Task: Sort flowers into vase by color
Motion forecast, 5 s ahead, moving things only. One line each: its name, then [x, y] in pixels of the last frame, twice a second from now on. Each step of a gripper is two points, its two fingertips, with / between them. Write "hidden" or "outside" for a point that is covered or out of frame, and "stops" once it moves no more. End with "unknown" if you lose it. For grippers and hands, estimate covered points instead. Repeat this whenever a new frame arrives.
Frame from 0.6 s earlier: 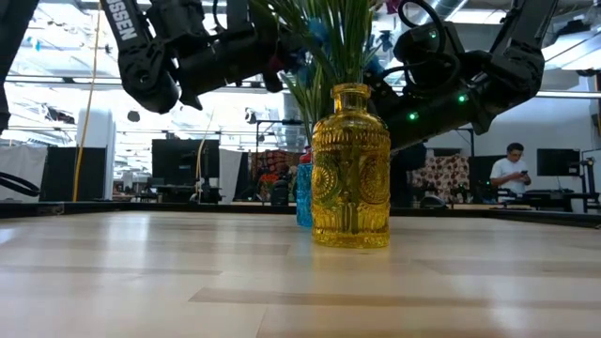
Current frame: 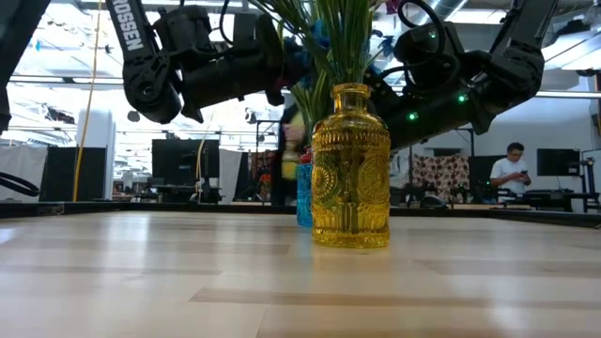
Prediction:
blue flower bunch: [321, 79] [322, 79] [323, 79] [324, 81] [326, 84] [328, 91] [328, 92] [328, 91] [327, 88] [325, 89] [320, 87]
robot's left gripper: [327, 52]/[327, 52] [323, 48]/[323, 48] [325, 55]/[325, 55] [323, 53]/[323, 53] [329, 95]/[329, 95] [329, 117]/[329, 114] [330, 116]/[329, 107] [330, 113]/[330, 104] [334, 111]/[333, 101] [334, 113]/[333, 101] [313, 102]/[311, 89]
robot's right gripper: [315, 158]/[320, 160] [315, 158]/[320, 161] [315, 158]/[320, 161] [315, 159]/[320, 161] [315, 159]/[320, 161] [315, 159]/[320, 161] [315, 159]/[320, 161] [315, 159]/[321, 161] [316, 160]/[326, 164] [334, 146]/[342, 150] [346, 134]/[352, 139]

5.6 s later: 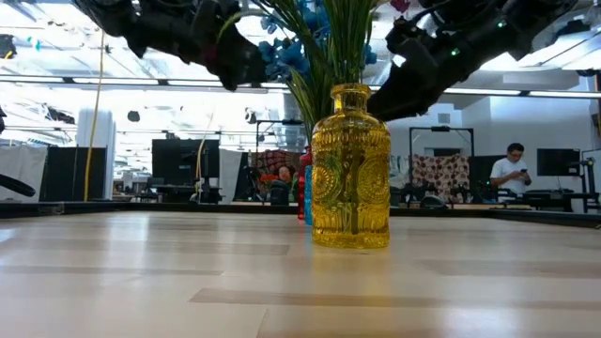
robot's left gripper: [279, 77]/[276, 63] [232, 48]/[228, 35] [179, 40]/[174, 29] [173, 82]/[173, 81] [157, 75]/[157, 74] [164, 87]/[164, 87] [165, 94]/[165, 94] stops
robot's right gripper: [358, 114]/[363, 121] [411, 83]/[412, 92] [460, 43]/[457, 54] [470, 83]/[470, 83] [476, 92]/[476, 94] [466, 106]/[465, 108] stops

